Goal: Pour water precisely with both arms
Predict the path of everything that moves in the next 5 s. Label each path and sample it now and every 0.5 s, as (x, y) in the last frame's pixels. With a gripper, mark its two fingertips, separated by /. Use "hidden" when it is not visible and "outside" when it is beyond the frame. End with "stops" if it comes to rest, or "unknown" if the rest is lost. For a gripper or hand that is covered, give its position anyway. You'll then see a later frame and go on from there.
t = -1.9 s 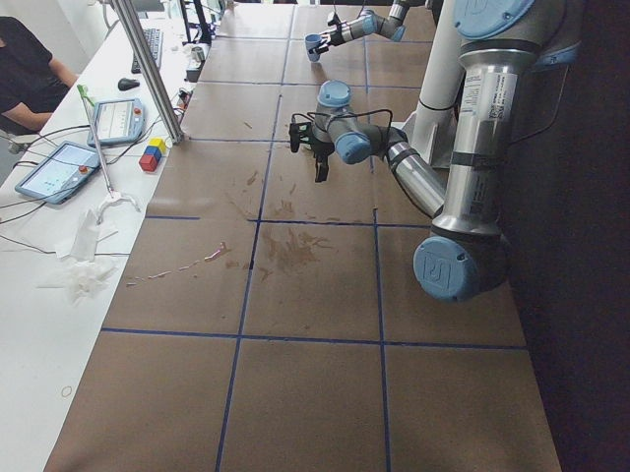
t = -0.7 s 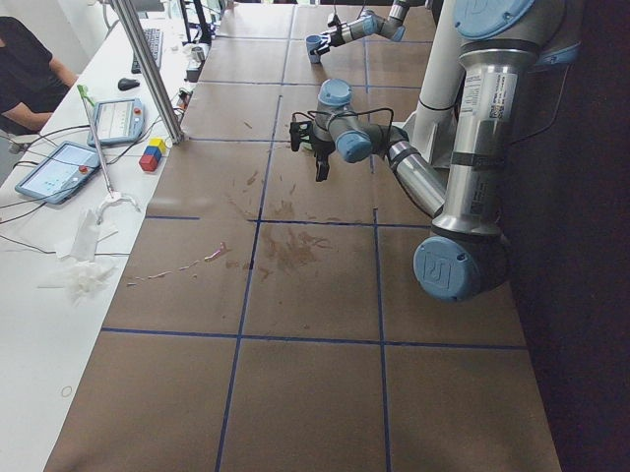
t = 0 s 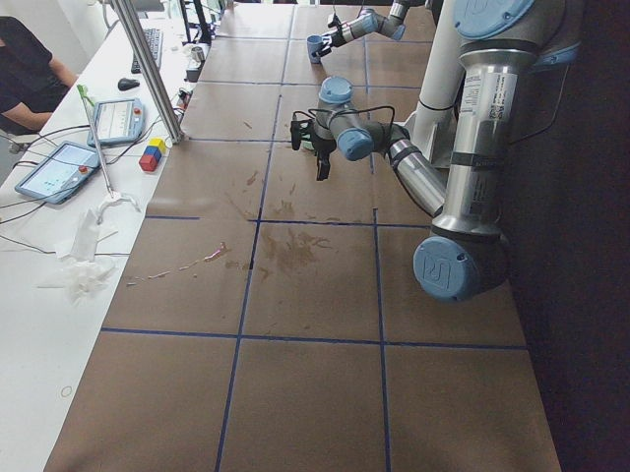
robot's left gripper: (320, 180)/(318, 157) (320, 180)/(318, 157) (320, 180)/(318, 158) (321, 181)/(319, 158) (322, 181)/(320, 159) (323, 180)/(321, 158) (321, 168)/(321, 147) (328, 151)/(326, 133) (326, 150)/(324, 133) (322, 153)/(319, 137) (319, 154)/(316, 139)
robot's right gripper: (314, 55)/(317, 44) (319, 54)/(321, 44) (328, 54)/(329, 45) (335, 51)/(335, 42) (337, 39)/(336, 30) (339, 30)/(337, 22) (334, 16)/(331, 7) (332, 6)/outside stops

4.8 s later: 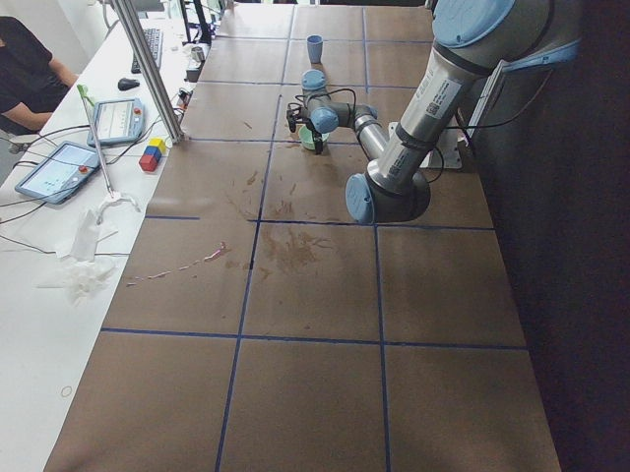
light green bowl: (311, 138) (311, 137) (311, 136) (305, 137) (303, 160) hidden hidden hidden hidden hidden hidden
robot's left gripper: (320, 154)/(317, 138) (318, 153)/(317, 143) (316, 146)/(316, 145) (312, 147)/(312, 146) (310, 168)/(310, 167) (304, 204)/(304, 203) (293, 246)/(294, 245) (296, 272)/(296, 271) (301, 280)/(301, 279) (302, 285)/(302, 281) (292, 288)/(295, 264)

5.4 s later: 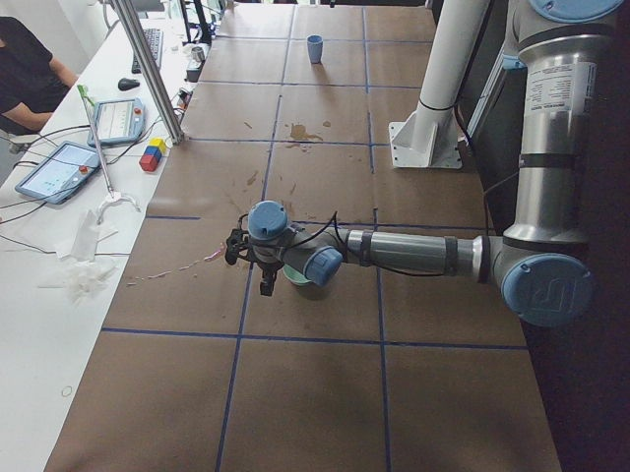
robot's left gripper: (270, 291)/(277, 261) (261, 320)/(270, 287) (270, 323)/(280, 288) (282, 335)/(291, 299) (290, 342)/(298, 305) (290, 336)/(298, 301) (298, 335)/(303, 300) (299, 337)/(304, 302) (299, 337)/(304, 302) (300, 331)/(307, 297) (299, 322)/(308, 288)

